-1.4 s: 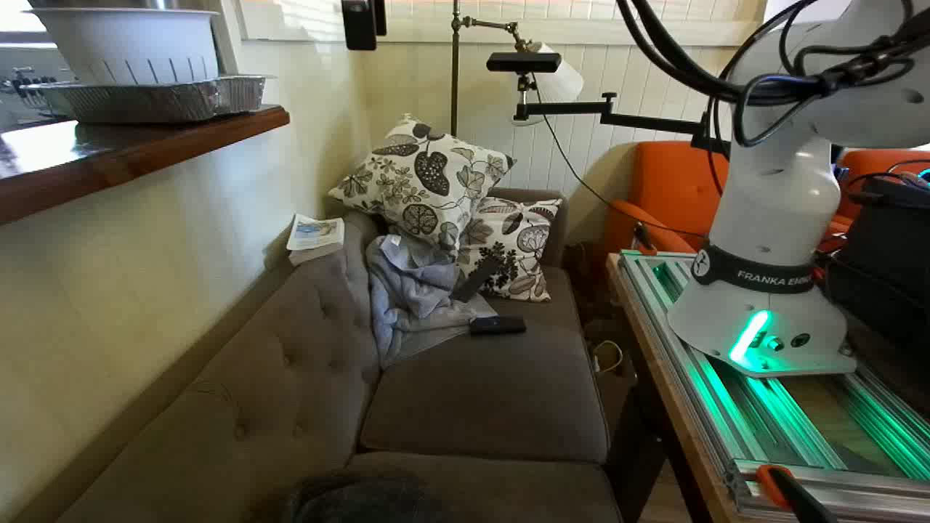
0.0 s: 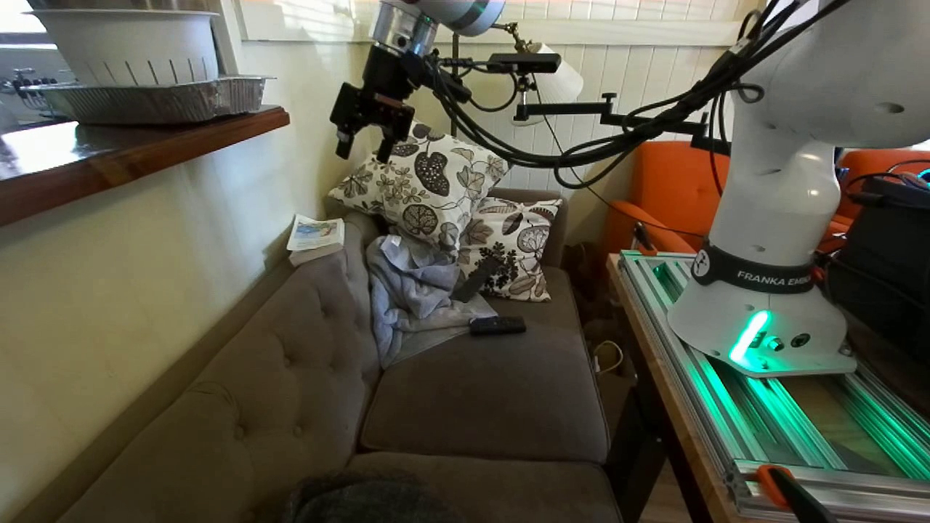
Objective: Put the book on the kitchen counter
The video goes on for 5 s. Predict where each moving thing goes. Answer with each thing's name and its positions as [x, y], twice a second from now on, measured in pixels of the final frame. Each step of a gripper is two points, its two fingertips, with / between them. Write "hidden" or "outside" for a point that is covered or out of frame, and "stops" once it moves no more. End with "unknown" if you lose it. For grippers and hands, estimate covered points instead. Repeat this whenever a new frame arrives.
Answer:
gripper: [380, 160]/[343, 156] [377, 162]/[338, 150] [383, 171]/[345, 156] [364, 204]/[332, 181] [355, 235]/[326, 212] [360, 241]/[332, 219] [358, 246]/[334, 223] [337, 250]/[325, 235] [334, 252]/[325, 240] [329, 229]/[324, 221] [344, 225]/[339, 217]

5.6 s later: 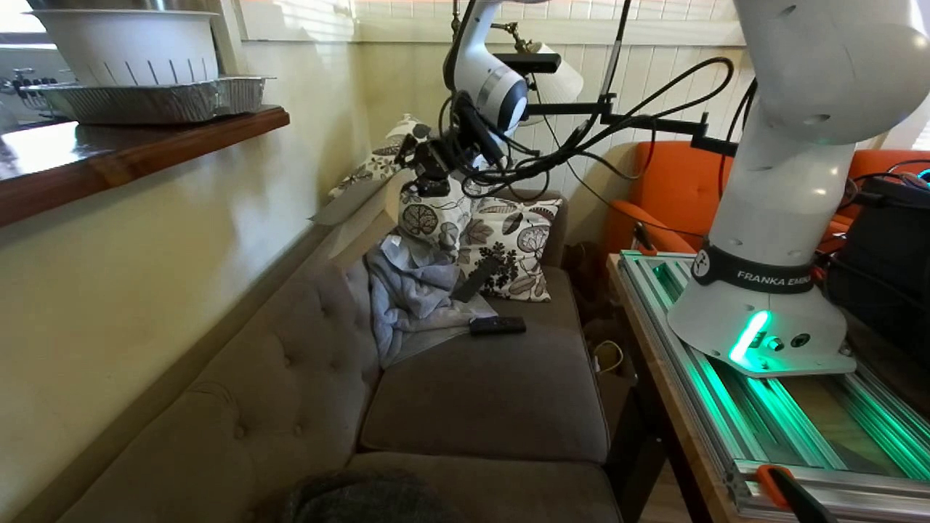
paperback book: [357, 215] [366, 96] hidden hidden hidden hidden [41, 58] [41, 92] [41, 116] [41, 127] [43, 129]
gripper: [399, 195]/[391, 185] [432, 82]/[424, 67] outside outside outside [124, 15]/outside [88, 46]/[85, 23] [84, 88]/[79, 68] [92, 119]/[86, 101] [94, 136]/[71, 94] [145, 129]/[89, 61]

